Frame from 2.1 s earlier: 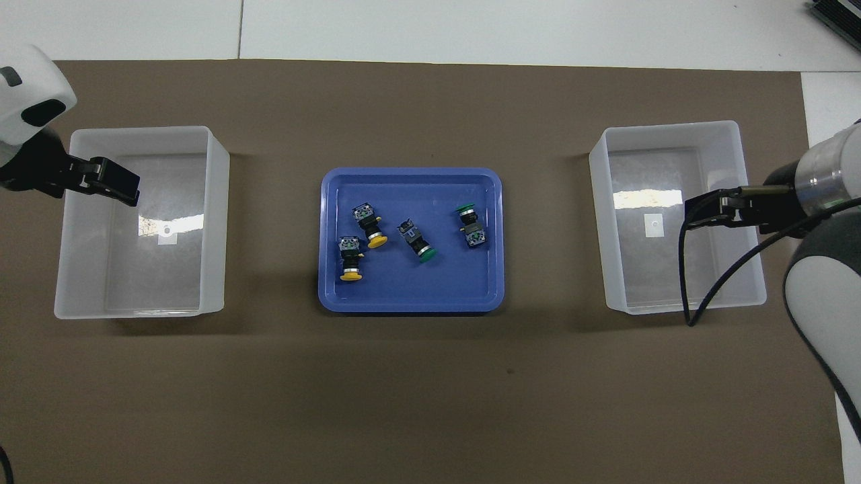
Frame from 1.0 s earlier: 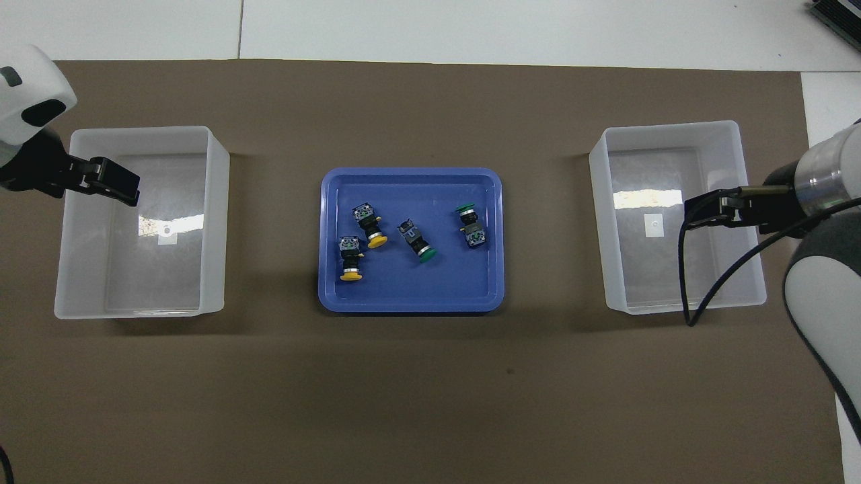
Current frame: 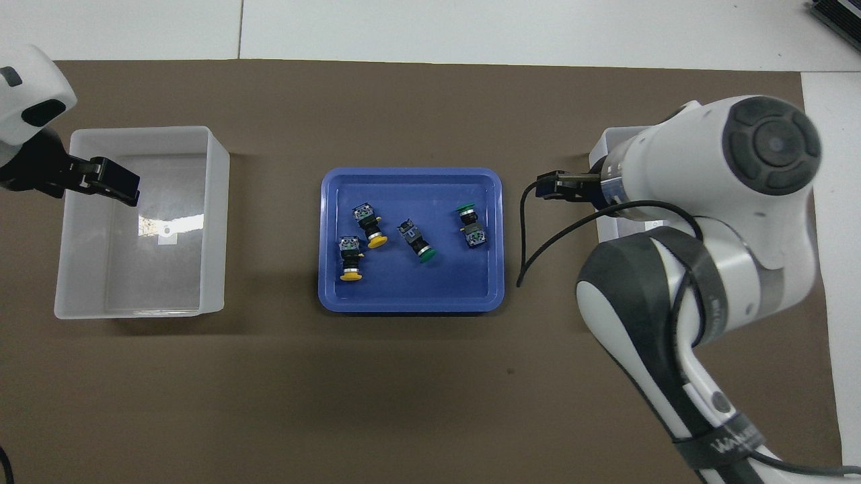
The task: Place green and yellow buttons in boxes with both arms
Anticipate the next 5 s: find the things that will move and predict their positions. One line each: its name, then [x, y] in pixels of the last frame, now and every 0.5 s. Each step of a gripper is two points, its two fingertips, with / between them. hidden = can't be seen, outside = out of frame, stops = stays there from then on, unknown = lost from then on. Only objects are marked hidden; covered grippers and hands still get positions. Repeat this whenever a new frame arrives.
green push button: [470, 225] [470, 225] [470, 225] [470, 225] [470, 225] [485, 209] [553, 171] [633, 155] [643, 164] [637, 172] [631, 179]
robot's left gripper: [129, 197]/[58, 190] [132, 198]/[61, 190] [133, 201]/[61, 192] [182, 204]/[113, 199] [248, 204]/[183, 209] [270, 198]/[210, 207] [314, 199]/[260, 212] [349, 227]/[297, 237] [346, 232]/[295, 242] [376, 256]/[327, 262] [376, 251]/[340, 255]
robot's right gripper: [611, 197]/[552, 192] [520, 203]/[468, 204] [502, 222]/[455, 232] [491, 224]/[446, 238] [486, 227]/[453, 238] [481, 224]/[462, 230] [575, 178]/[552, 178] [660, 168]/[637, 170] [669, 178]/[648, 181] [649, 179]/[629, 183] [651, 178]/[626, 182]

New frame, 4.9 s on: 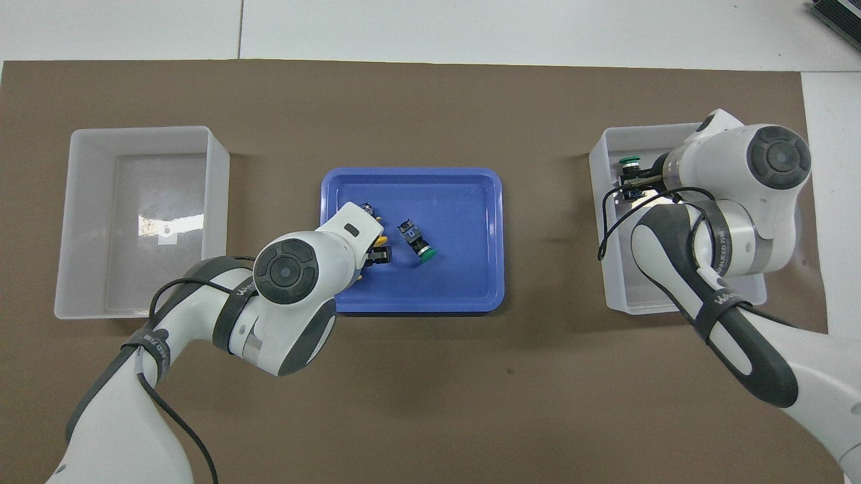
yellow push button: hidden [357, 258] [347, 249] [299, 225] [214, 211] [165, 220] [177, 237] [186, 241] [188, 242] [188, 242] hidden
robot's left gripper: [377, 251]/[338, 255] [370, 251]/[345, 254] [365, 246]/[343, 249] [321, 213]/[298, 218] [224, 199]/[199, 201] [171, 210]/[147, 212] [190, 233]/[168, 234] [191, 226]/[152, 228] [174, 208]/[130, 210] [232, 204]/[190, 213] [308, 199]/[273, 217]
robot's right gripper: [651, 178]/[626, 183] [656, 173]/[629, 177] [663, 171]/[615, 178] [591, 199]/[537, 189] [500, 227]/[457, 194] [458, 228]/[438, 180] [410, 238]/[412, 187] [387, 249]/[397, 201] [396, 262]/[409, 217] [399, 254]/[406, 228] [403, 247]/[405, 231]

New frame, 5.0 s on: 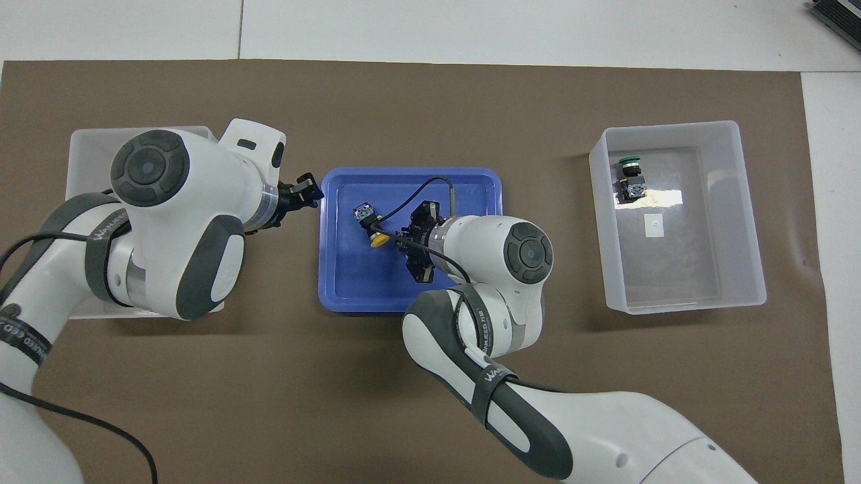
green push button: [414, 241] [482, 228] [576, 215] [645, 207] [671, 204] [673, 181] [663, 170] [651, 169] stops
yellow push button: [370, 226] [370, 226] [370, 226] [370, 229] [365, 229] [342, 206] [234, 195] [153, 195] [141, 211] [132, 225] [151, 230]
robot's left gripper: [308, 199]/[274, 217] [351, 199]/[322, 221] [375, 203]/[351, 225] [378, 212]/[356, 231] [377, 218]/[362, 231] [354, 195]/[336, 208] [253, 184]/[230, 194] [160, 188]/[135, 193] [151, 206]/[129, 210] [150, 217]/[126, 221] [144, 202]/[105, 206]
robot's right gripper: [403, 247]/[405, 231] [477, 231]/[474, 214] [571, 225]/[560, 211] [648, 230]/[632, 224] [692, 218]/[673, 216] [686, 194]/[669, 194] [670, 184]/[654, 184] [680, 179]/[642, 180] [719, 160]/[665, 161] [718, 174]/[656, 171] [751, 187]/[684, 183]

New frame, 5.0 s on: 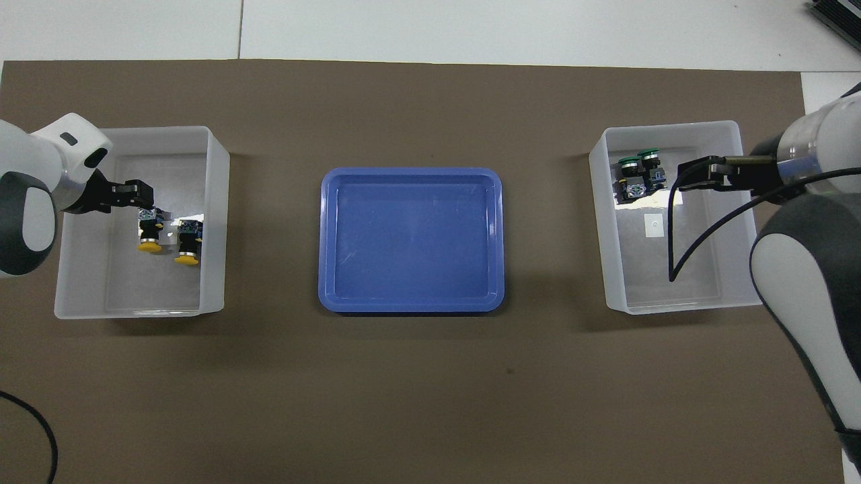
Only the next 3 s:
robot's left gripper: [144, 202]/[105, 206] [148, 195]/[100, 196] [126, 187]/[63, 189] [116, 190]/[37, 191] [124, 186]/[52, 189] [124, 187]/[51, 190] [116, 189]/[43, 194]
robot's right gripper: [752, 188]/[684, 183] [772, 217]/[700, 212] [771, 219]/[699, 215] [773, 222]/[701, 217] [783, 222]/[708, 218] [772, 224]/[699, 219] [770, 226]/[698, 222]

